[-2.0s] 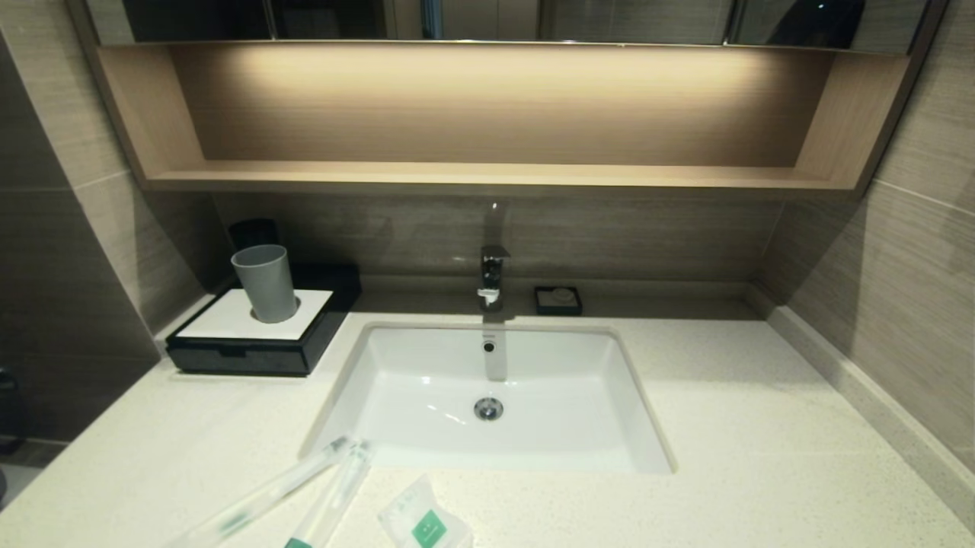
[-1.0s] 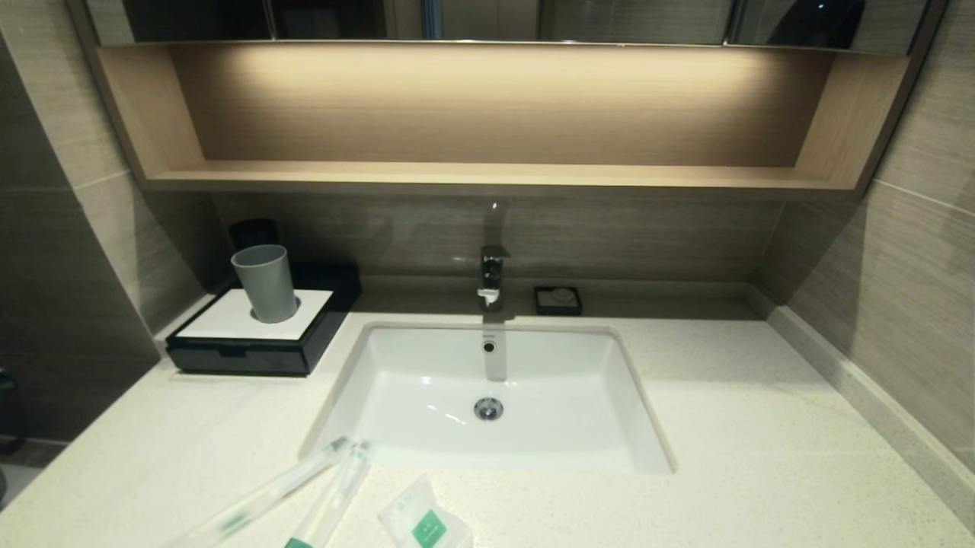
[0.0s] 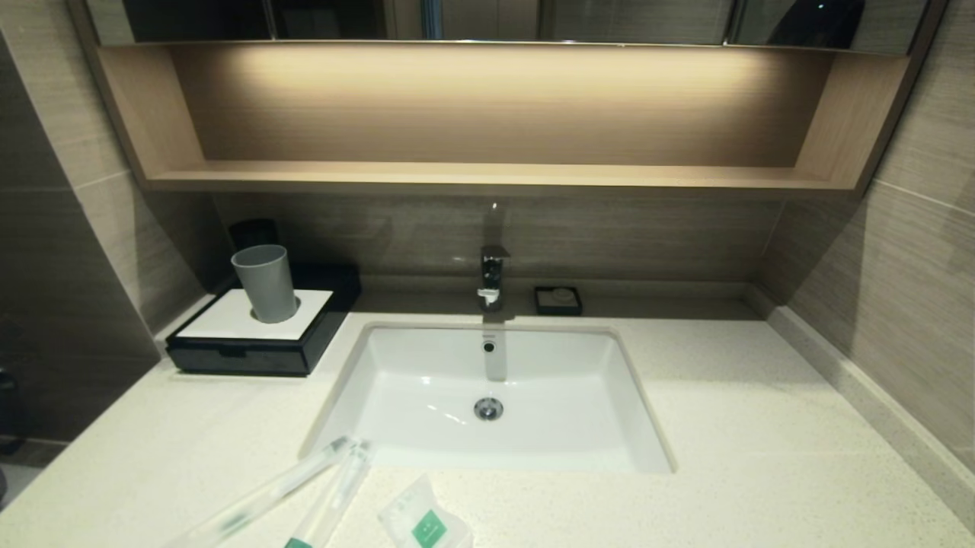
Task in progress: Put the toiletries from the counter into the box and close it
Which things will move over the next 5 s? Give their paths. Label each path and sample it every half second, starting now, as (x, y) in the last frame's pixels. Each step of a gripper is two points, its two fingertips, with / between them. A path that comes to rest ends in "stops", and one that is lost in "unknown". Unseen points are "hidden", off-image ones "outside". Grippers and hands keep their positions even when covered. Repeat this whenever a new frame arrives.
robot's left gripper: outside outside (63, 435)/(67, 435) (138, 373)/(141, 373) (177, 344)/(179, 344) (197, 342)/(200, 342) (208, 352)/(210, 352) (213, 356)/(215, 356) (219, 353)/(221, 353) (225, 350)/(227, 350) (228, 349)/(230, 349)

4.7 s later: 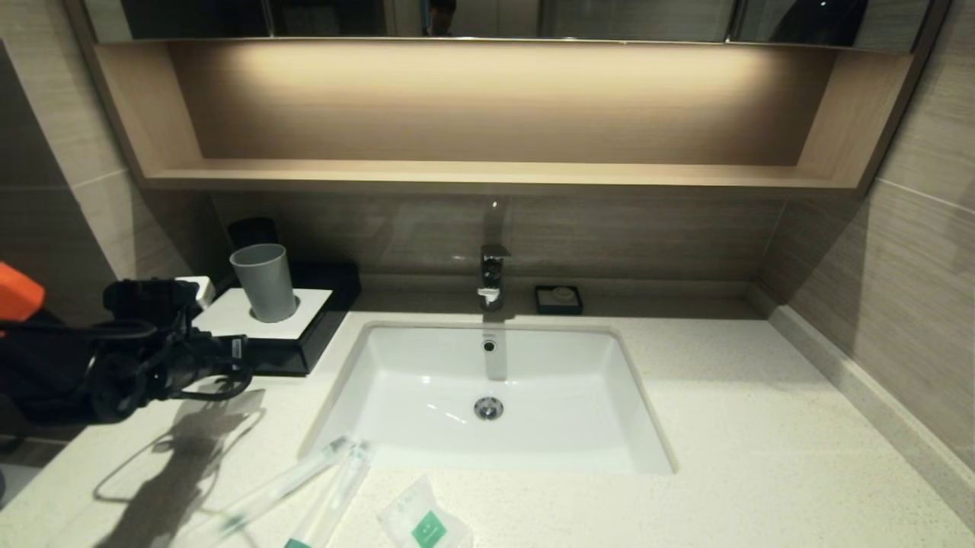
black box drawer: (244, 349) (244, 349) (244, 349) (244, 349) (244, 349) (241, 353) (237, 358) (230, 366) (225, 375) (218, 382) (212, 388)
robot's left gripper: (227, 349)/(229, 349) (230, 350)/(232, 350) (232, 348)/(234, 348) (234, 347)/(235, 347) (233, 351)/(235, 351) (231, 364)/(233, 364) (227, 374)/(229, 374) (223, 387)/(224, 387) (219, 391)/(221, 392) (212, 400)/(214, 400) (201, 414)/(203, 414)

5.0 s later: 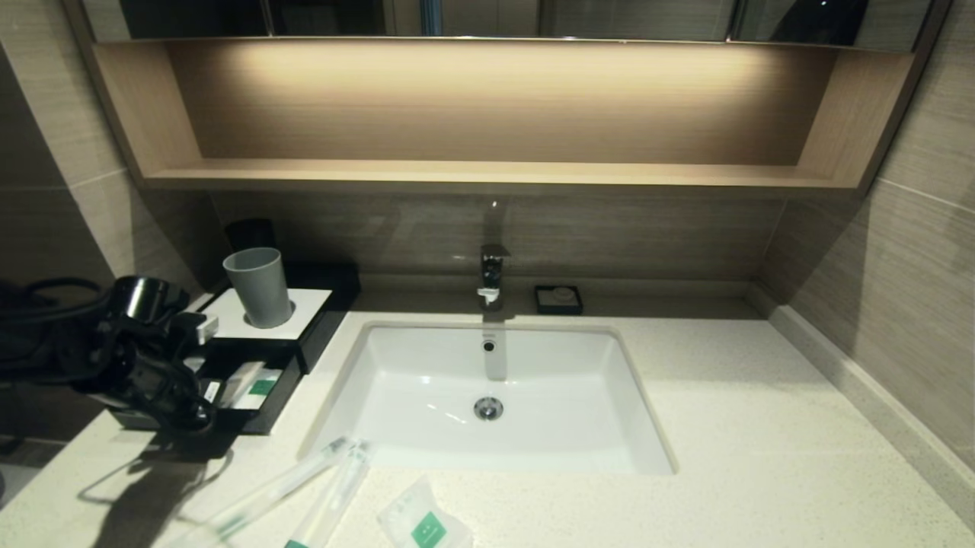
black box drawer: (212, 388) (206, 394) (202, 398) (197, 402) (192, 406) stops
robot's left gripper: (201, 414)/(203, 414) (191, 424)/(193, 424) (178, 429)/(180, 430) (172, 441)/(174, 441) (166, 446)/(167, 447) (158, 442)/(160, 443) (194, 402)/(196, 402) (224, 417)/(226, 417) (237, 474)/(239, 475) (219, 512)/(221, 513) (230, 539)/(231, 540)

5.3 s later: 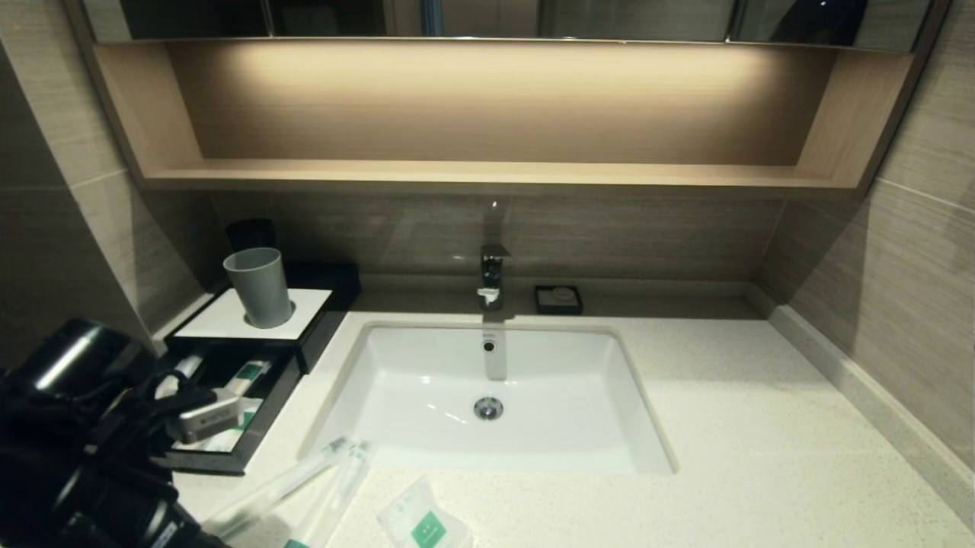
robot's left gripper: outside outside outside outside outside outside outside (228, 546)/outside (226, 544)/outside (230, 541)/outside (235, 539)/outside

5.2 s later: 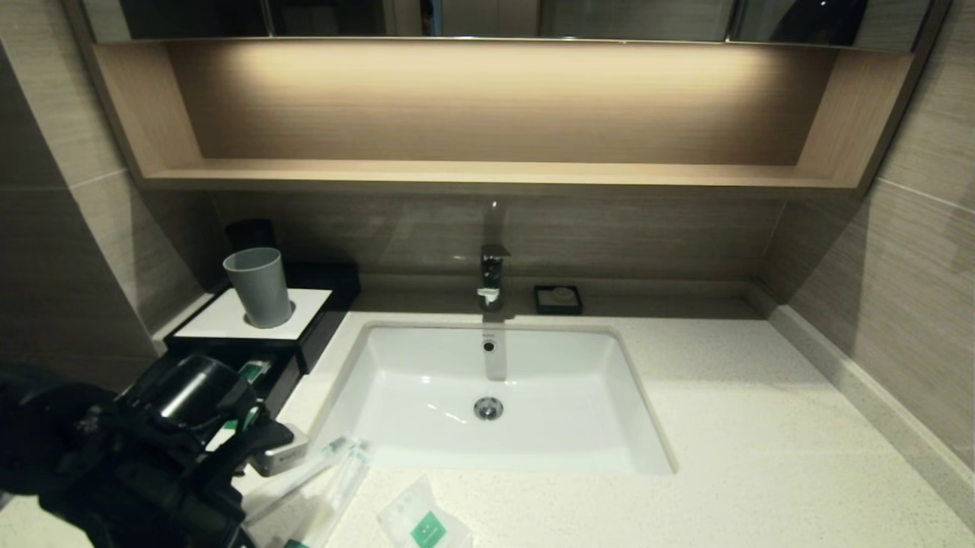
wrapped toothbrush with green label: (323, 511) (323, 511) (323, 511) (323, 511) (321, 511) (320, 511) (319, 501) (307, 456) (258, 392) (185, 354) (156, 362)
robot's left gripper: (235, 538)/outside (240, 536)/outside (244, 530)/outside (244, 531)/outside (253, 536)/outside outside outside (269, 507)/(271, 508) (230, 435)/(233, 436) (148, 388)/(151, 388) (104, 388)/(107, 388)

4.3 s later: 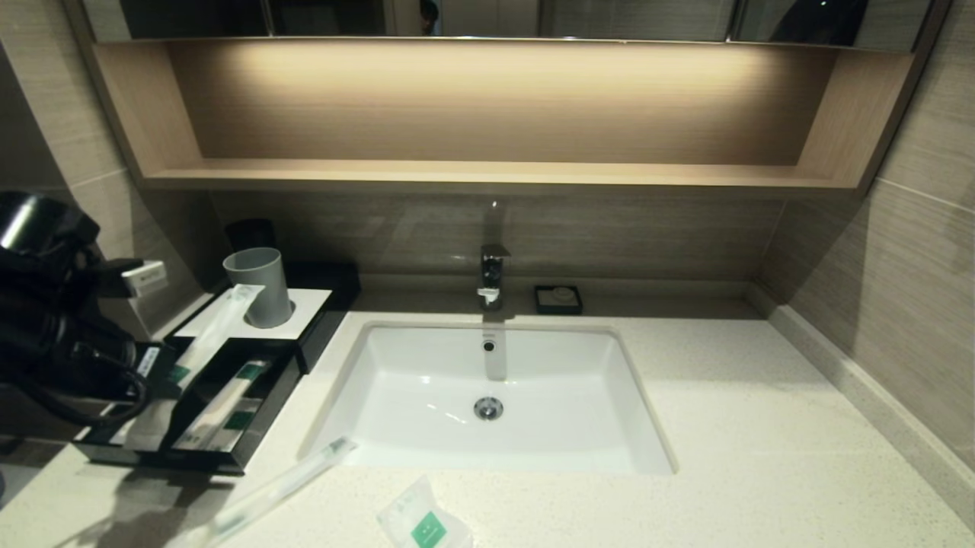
wrapped toothbrush with green label: (195, 352) (166, 360) (137, 368) (121, 375) (133, 382) (144, 388) (156, 393) (163, 393) (169, 395) (175, 398) (178, 399)
robot's left gripper: (170, 396)/(173, 396) (121, 381)/(124, 381) (81, 394)/(84, 395) (84, 406)/(86, 406) (97, 412)/(100, 412) (120, 405)/(122, 406) (140, 406)/(142, 406) (158, 398)/(160, 398) (164, 395)/(166, 395) (170, 392)/(172, 392) (150, 391)/(191, 392)

